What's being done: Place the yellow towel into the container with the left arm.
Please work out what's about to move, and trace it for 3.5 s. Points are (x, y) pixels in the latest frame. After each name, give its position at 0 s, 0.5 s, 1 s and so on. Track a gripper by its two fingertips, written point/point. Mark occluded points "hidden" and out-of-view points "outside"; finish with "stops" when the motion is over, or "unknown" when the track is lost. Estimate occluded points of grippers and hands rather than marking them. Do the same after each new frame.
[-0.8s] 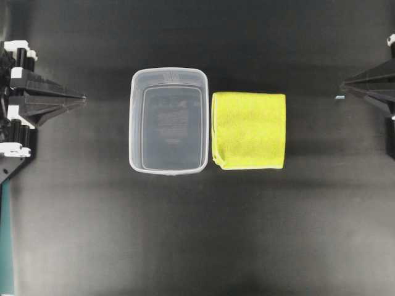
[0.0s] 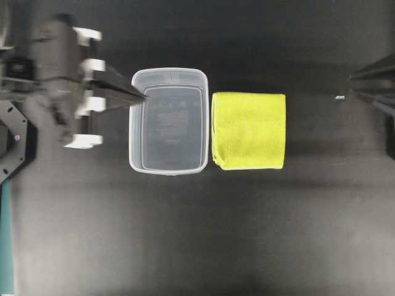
yellow towel: (249, 131) (249, 131) (249, 131) (247, 130) (246, 130) (215, 125) (180, 122) (172, 126)
robot's left gripper: (146, 92)/(146, 98) (207, 75)/(209, 123) (264, 100)/(260, 141) (254, 108)/(251, 144) (251, 130)/(250, 136) (251, 108)/(250, 116) (189, 104)/(188, 111) (176, 107)/(175, 115)
robot's right gripper: (358, 94)/(355, 69) (367, 106)/(363, 57) (370, 104)/(366, 55) (371, 103)/(367, 54) (372, 103)/(367, 54) (375, 102)/(370, 53) (378, 101)/(373, 52) (378, 101)/(373, 51)

